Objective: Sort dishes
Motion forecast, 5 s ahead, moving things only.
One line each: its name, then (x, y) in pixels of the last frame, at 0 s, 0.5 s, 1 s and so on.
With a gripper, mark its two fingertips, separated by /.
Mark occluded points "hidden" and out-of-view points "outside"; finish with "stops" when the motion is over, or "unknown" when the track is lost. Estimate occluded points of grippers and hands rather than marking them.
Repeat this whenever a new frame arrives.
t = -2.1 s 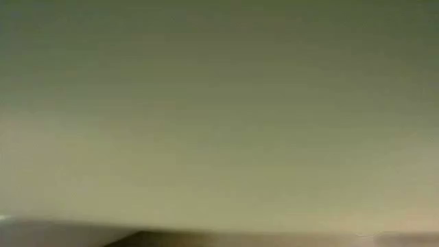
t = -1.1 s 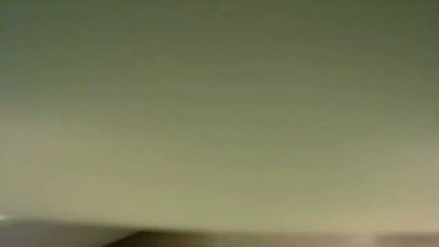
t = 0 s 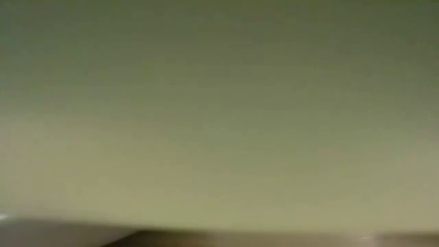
pale green plate: (219, 110) (219, 110) (219, 110) (219, 110) (219, 110) (219, 110) (219, 110) (219, 110) (228, 104) (250, 89) (261, 82)
grey plate: (55, 235) (55, 235) (55, 235) (55, 235) (55, 235) (55, 235) (55, 235) (55, 235) (61, 225) (76, 199) (78, 196)
robot's left gripper: (93, 62)/(93, 62) (96, 65)/(96, 65) (96, 49)/(96, 49) (89, 33)/(89, 33) stops
robot's right gripper: outside outside outside outside outside (347, 8)/(324, 77) (341, 105)/(342, 125) (341, 147)/(348, 161) (325, 148)/(330, 158) (324, 176)/(326, 177) (318, 177)/(318, 177)

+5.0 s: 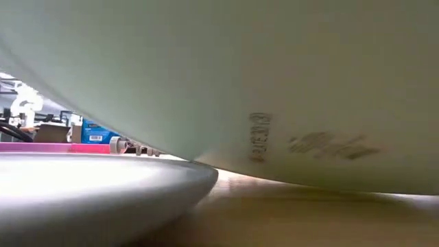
pale green plate: (261, 82) (255, 79) (246, 67) (237, 51) (240, 84) (244, 117) (247, 143) (247, 147) (247, 150) (224, 149) (213, 125)
grey plate: (78, 196) (84, 197) (90, 197) (95, 197) (93, 197) (91, 197) (89, 197) (90, 197) (91, 197) (85, 194) (76, 191)
robot's left gripper: (90, 32)/(90, 32) (90, 33)/(90, 33) (91, 39)/(90, 37) (84, 41)/(81, 35) (80, 51)/(77, 45) (81, 50)/(77, 44) (81, 62)/(77, 57) (81, 63)/(77, 57) (82, 63)/(79, 58) stops
robot's right gripper: (318, 177)/(318, 177) (303, 165)/(303, 165) (275, 127)/(275, 127) (258, 93)/(258, 93) (248, 59)/(248, 59) (238, 33)/(238, 33) (273, 65)/(274, 66) outside/(354, 25) outside/(386, 166) (411, 218)/(354, 187) (380, 196)/(379, 195)

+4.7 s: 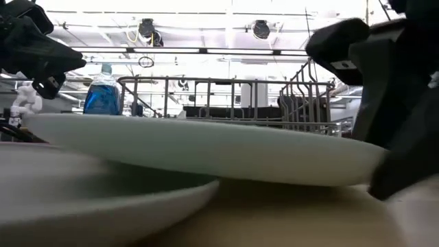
pale green plate: (209, 148) (215, 110) (214, 67) (195, 18) (213, 5) (190, 0) (151, 0) (146, 18) (159, 45) (163, 55) (161, 77)
grey plate: (81, 192) (72, 190) (67, 189) (74, 191) (79, 192) stops
robot's left gripper: (83, 64)/(80, 59) (84, 64)/(81, 59) (85, 63)/(82, 58) (86, 57)/(83, 52) (86, 54)/(83, 49) (87, 51)/(83, 45) stops
robot's right gripper: (369, 194)/(361, 189) (404, 169)/(404, 169) outside outside outside outside outside outside outside outside (161, 17)/(161, 17)

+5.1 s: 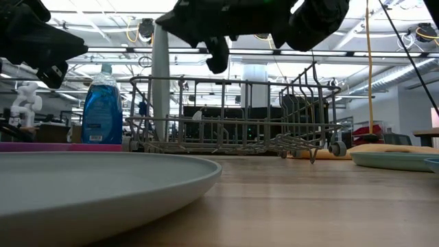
blue plate: (438, 170) (438, 170) (438, 170) (438, 170) (438, 170) (438, 170) (438, 170) (438, 169) (438, 169) (430, 171) (408, 180)
robot's right gripper: (160, 25)/(160, 25) (156, 33)/(158, 36) (147, 37)/(159, 54) (146, 24)/(162, 44) outside outside/(255, 12) outside/(391, 98) outside/(403, 160) outside (399, 175)/(399, 175) (341, 140)/(341, 140)

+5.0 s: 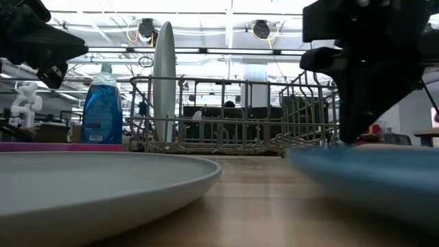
blue plate: (408, 180) (398, 189) (396, 191) (399, 191) (407, 191) (415, 190) (401, 163) (330, 55) (249, 21) (211, 0) (219, 0)
robot's left gripper: (86, 50)/(83, 45) (86, 50)/(83, 45) (86, 50)/(83, 45) (86, 50)/(83, 45) (86, 51)/(83, 46) (86, 51)/(83, 46) (86, 51)/(83, 46) (86, 51)/(83, 46) (86, 51)/(83, 46) (87, 50)/(83, 45) (89, 7)/(85, 1)
robot's right gripper: (341, 140)/(341, 140) (352, 144)/(347, 143) (353, 148)/(315, 146) (366, 168)/(334, 171) (368, 175)/(343, 178) (353, 175)/(352, 175) (319, 147)/(319, 147) (242, 23)/(242, 23) outside outside outside

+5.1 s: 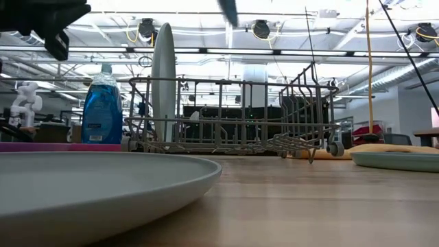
blue plate: (219, 0) (219, 0) (223, 0) (227, 0) (238, 2) (247, 2) (252, 2) (254, 5) (258, 7) (265, 5) (265, 0)
robot's left gripper: (90, 8)/(86, 2) (89, 20)/(85, 14) outside outside outside outside outside outside outside outside outside

